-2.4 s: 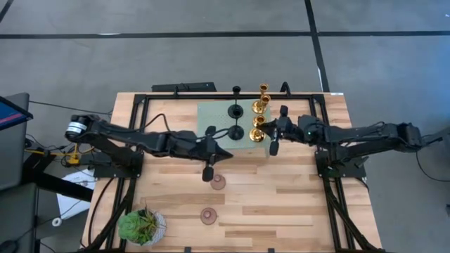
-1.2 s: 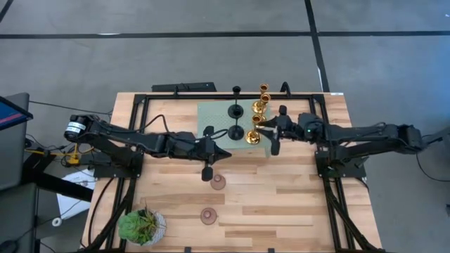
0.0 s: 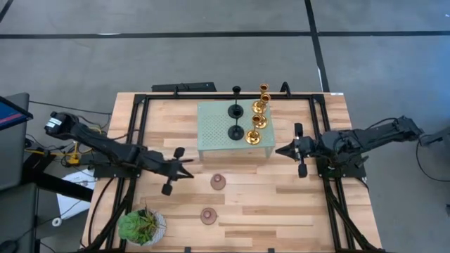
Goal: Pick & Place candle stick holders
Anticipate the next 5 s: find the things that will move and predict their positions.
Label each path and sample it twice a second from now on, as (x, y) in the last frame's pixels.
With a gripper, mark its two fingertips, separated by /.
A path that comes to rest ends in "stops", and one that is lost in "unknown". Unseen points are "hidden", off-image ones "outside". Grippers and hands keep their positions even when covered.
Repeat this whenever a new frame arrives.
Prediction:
pink glass candle holder: (218, 182) (218, 182) (218, 182) (218, 182) (219, 182) (220, 179) (221, 181) (235, 194) stops
pink glass candle holder: (208, 216) (208, 216) (208, 216) (208, 216) (208, 216) (208, 216) (208, 216) (208, 216) (202, 228) stops
robot's left gripper: (194, 177)/(194, 177) (194, 181)/(194, 181) (204, 187)/(204, 187) (212, 182)/(212, 182) (214, 175)/(214, 175) (216, 170)/(216, 170) (219, 174)/(219, 174) (228, 186)/(228, 186) (228, 193)/(228, 194) (228, 191)/(227, 198) (234, 189)/(232, 199)

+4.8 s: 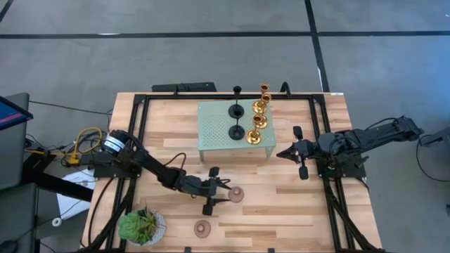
robot's left gripper: (232, 190)/(230, 200) (238, 188)/(238, 197) (242, 184)/(241, 197) (246, 184)/(245, 198) (245, 184)/(244, 198) (249, 187)/(248, 200) (249, 190)/(249, 197) stops

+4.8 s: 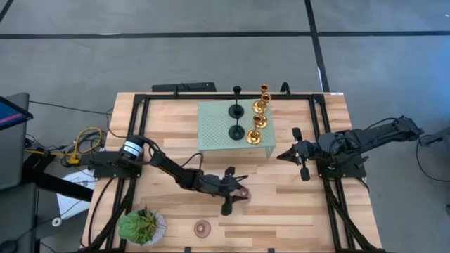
pink glass candle holder: (243, 195) (232, 184) (221, 157) (219, 140) (219, 126) (219, 112) (219, 112) (219, 112) (219, 112) (219, 112) (221, 118)
robot's left gripper: (248, 191)/(248, 198) (239, 183)/(239, 191) (227, 153)/(228, 161) (222, 114)/(224, 120) (219, 106)/(222, 111) (220, 106)/(223, 111) (218, 105)/(223, 113) (218, 105)/(223, 113) (218, 105)/(223, 113) (219, 105)/(223, 112) (218, 106)/(225, 116)

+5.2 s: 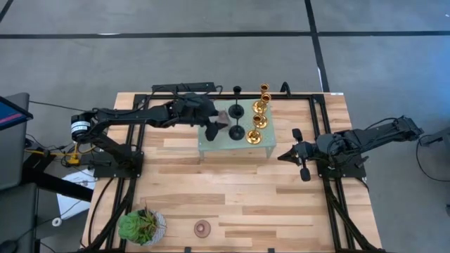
robot's left gripper: (223, 115)/(227, 126) (213, 110)/(216, 121) (206, 131)/(206, 140) (198, 179)/(197, 181) (188, 199)/(188, 199) (188, 211)/(187, 211) (190, 228)/(190, 228) (195, 223)/(194, 224) (197, 220)/(193, 227) (200, 219)/(192, 231) (204, 214)/(195, 229)
robot's right gripper: (278, 159)/(278, 159) (277, 158)/(277, 158) (276, 158)/(276, 158) (268, 165)/(268, 165) (259, 186)/(259, 186) (257, 194)/(257, 194) (257, 193)/(257, 193) (257, 193)/(257, 193) (256, 190)/(256, 190) stops

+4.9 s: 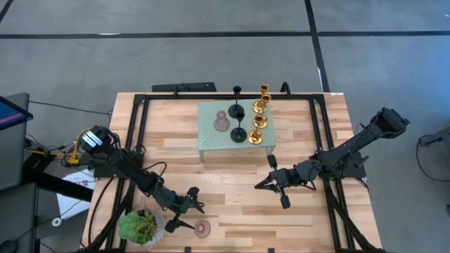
pink glass candle holder: (202, 228) (202, 228) (202, 228) (202, 228) (203, 228) (203, 228) (205, 223) (208, 216) (211, 199) (212, 177) (213, 151)
robot's left gripper: (204, 215)/(194, 230) (206, 218)/(196, 233) (211, 228)/(201, 242) (212, 226)/(203, 241) (211, 229)/(205, 238) (211, 229)/(206, 237) (214, 225)/(209, 233) (217, 219)/(213, 226) (221, 202)/(218, 209) (221, 176)/(220, 183) (221, 143)/(222, 149)

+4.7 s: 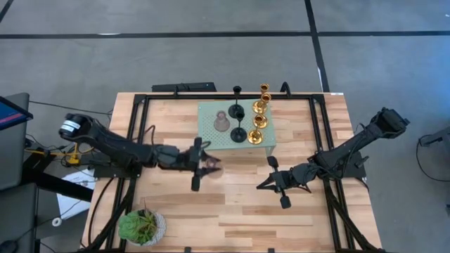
pink glass candle holder: (213, 167) (213, 140) (212, 132) stops
robot's left gripper: (221, 162)/(221, 169) (220, 133)/(222, 139) (218, 124)/(221, 131) (219, 125)/(222, 133) (218, 122)/(224, 136) (218, 121)/(224, 137) (208, 120)/(213, 136) (203, 140)/(203, 154) (203, 156)/(203, 162) (205, 156)/(204, 159) (201, 164)/(201, 164)
robot's right gripper: (257, 188)/(257, 188) (257, 188)/(257, 188) (257, 188)/(257, 188) (257, 188)/(257, 188) (257, 187)/(257, 187) (257, 187)/(257, 187) (257, 187)/(257, 187) (257, 187)/(257, 187) (259, 183)/(259, 183) (272, 169)/(272, 169) (278, 168)/(278, 168)

